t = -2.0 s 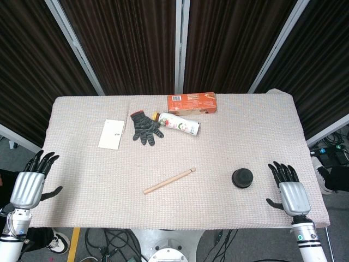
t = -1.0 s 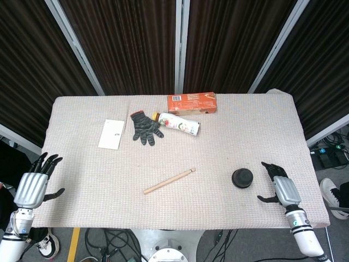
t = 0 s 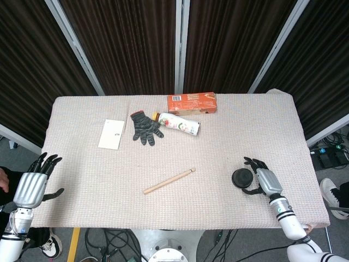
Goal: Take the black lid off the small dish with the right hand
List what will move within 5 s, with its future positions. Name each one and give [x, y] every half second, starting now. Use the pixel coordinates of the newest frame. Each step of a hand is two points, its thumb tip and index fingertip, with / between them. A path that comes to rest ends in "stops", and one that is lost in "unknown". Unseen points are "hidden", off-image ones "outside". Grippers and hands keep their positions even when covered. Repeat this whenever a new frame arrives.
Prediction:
black round lid: [243, 177] [243, 177] [243, 177] [243, 177] [244, 174] [248, 168] [253, 164] [248, 166] [242, 159] [240, 153] [235, 158]
small black dish with dice: [242, 179] [242, 179] [242, 179] [242, 178] [243, 175] [246, 169] [252, 164] [246, 167] [240, 160] [239, 154] [234, 159]
right robot hand: [242, 189]/[244, 163] [241, 189]/[243, 165] [240, 189]/[242, 167] [240, 188]/[242, 167] [241, 184]/[242, 164] [245, 179]/[244, 158] [249, 175]/[250, 153] [245, 177]/[244, 155] [238, 170]/[238, 148] [236, 165]/[237, 141] [232, 170]/[232, 147]

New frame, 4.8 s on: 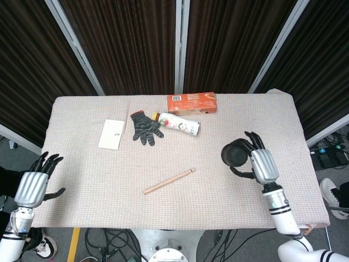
black round lid: [234, 155] [236, 162] [230, 159] [217, 160] [217, 159] [211, 162] [217, 161] [204, 162] [192, 164] [209, 165] [226, 167]
small black dish with dice: [233, 156] [236, 164] [229, 161] [217, 161] [217, 161] [211, 163] [216, 162] [204, 163] [192, 165] [208, 166] [226, 168]
right robot hand: [231, 167]/[231, 143] [234, 174]/[233, 152] [229, 171]/[226, 150] [217, 171]/[213, 150] [217, 171]/[213, 149] [211, 174]/[207, 152] [216, 173]/[212, 151] [204, 173]/[199, 151] [193, 176]/[187, 154] [208, 176]/[204, 155] [225, 178]/[222, 157]

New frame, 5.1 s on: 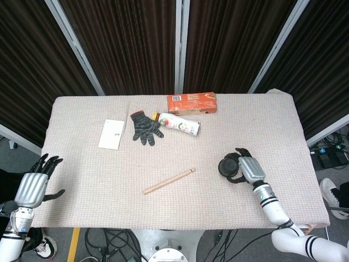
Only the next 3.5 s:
black round lid: [228, 167] [231, 170] [232, 170] [232, 170] [233, 168] [241, 161] [260, 163] [256, 165]
right robot hand: [227, 178]/[225, 157] [230, 181]/[226, 156] [232, 182]/[230, 151] [232, 180]/[232, 157] [233, 178]/[234, 158] [240, 171]/[243, 151] [260, 171]/[263, 148] [258, 173]/[264, 136]

